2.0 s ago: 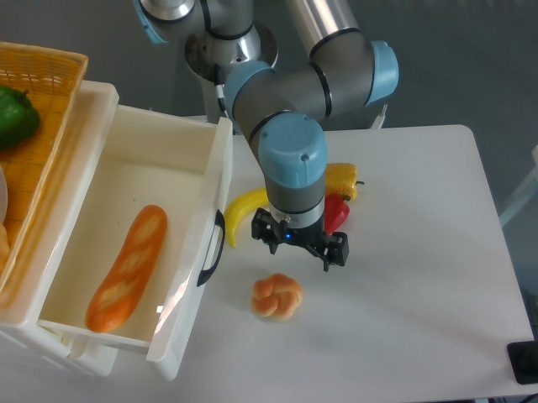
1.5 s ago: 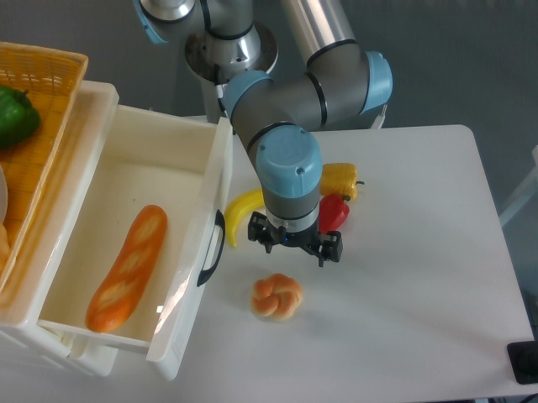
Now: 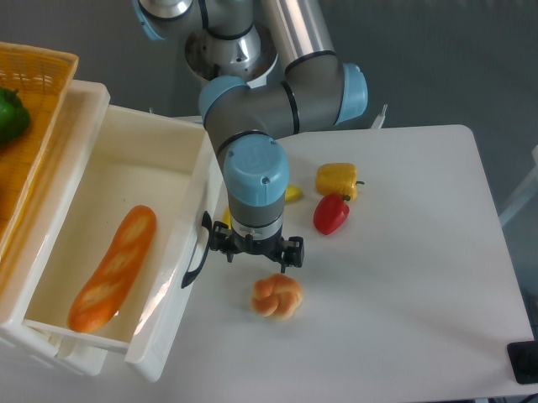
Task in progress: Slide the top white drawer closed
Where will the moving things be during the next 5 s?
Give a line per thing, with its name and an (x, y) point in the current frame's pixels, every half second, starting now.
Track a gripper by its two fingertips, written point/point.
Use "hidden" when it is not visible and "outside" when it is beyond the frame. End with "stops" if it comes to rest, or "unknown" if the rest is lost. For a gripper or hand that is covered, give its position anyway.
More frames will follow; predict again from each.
white drawer with black handle: (124, 238) (119, 237) (113, 234) (110, 234) (108, 234) (108, 234) (108, 234) (108, 234) (107, 234) (97, 230) (86, 226)
baguette: (113, 269) (108, 268) (103, 266) (99, 266) (96, 265) (96, 265) (96, 265) (96, 265) (95, 265) (86, 262) (75, 259)
gripper: (282, 267)/(233, 258) (276, 269)/(227, 258) (270, 262)/(221, 251) (260, 258)/(211, 246) (268, 262)/(218, 249) (288, 267)/(239, 256) (279, 278)/(231, 266) (264, 277)/(217, 264) (252, 278)/(205, 264) (243, 275)/(196, 259) (231, 271)/(184, 254)

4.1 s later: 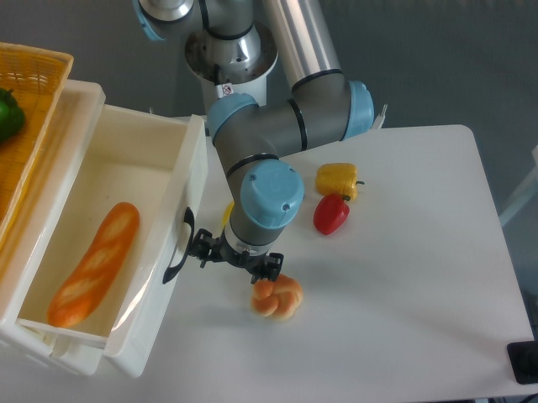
white drawer with black handle: (107, 234) (94, 228) (84, 225) (74, 223) (65, 222) (57, 221) (50, 220) (42, 219) (36, 219) (32, 218) (28, 218)
baguette: (94, 265) (83, 261) (73, 258) (65, 256) (58, 255) (53, 255) (48, 254) (43, 254) (39, 254) hidden hidden
gripper: (252, 278)/(205, 264) (242, 274)/(195, 258) (229, 270)/(182, 253) (222, 268)/(176, 250) (213, 267)/(167, 248) (204, 266)/(158, 247) (199, 266)/(153, 246) (190, 265)/(145, 244) (187, 264)/(141, 243) (178, 263)/(132, 241) (176, 261)/(130, 240)

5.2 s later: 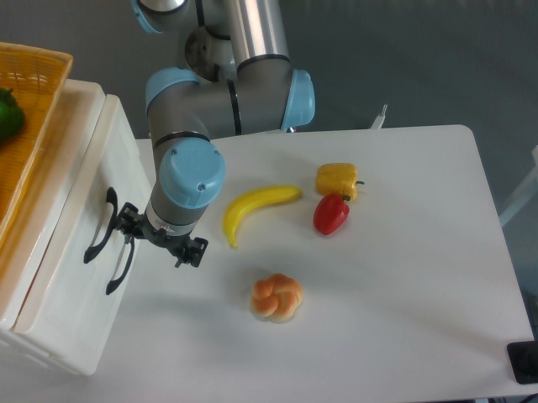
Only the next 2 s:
gripper: (176, 262)/(130, 240) (174, 261)/(128, 239) (174, 261)/(128, 239) (175, 261)/(129, 239) (204, 261)/(156, 242)

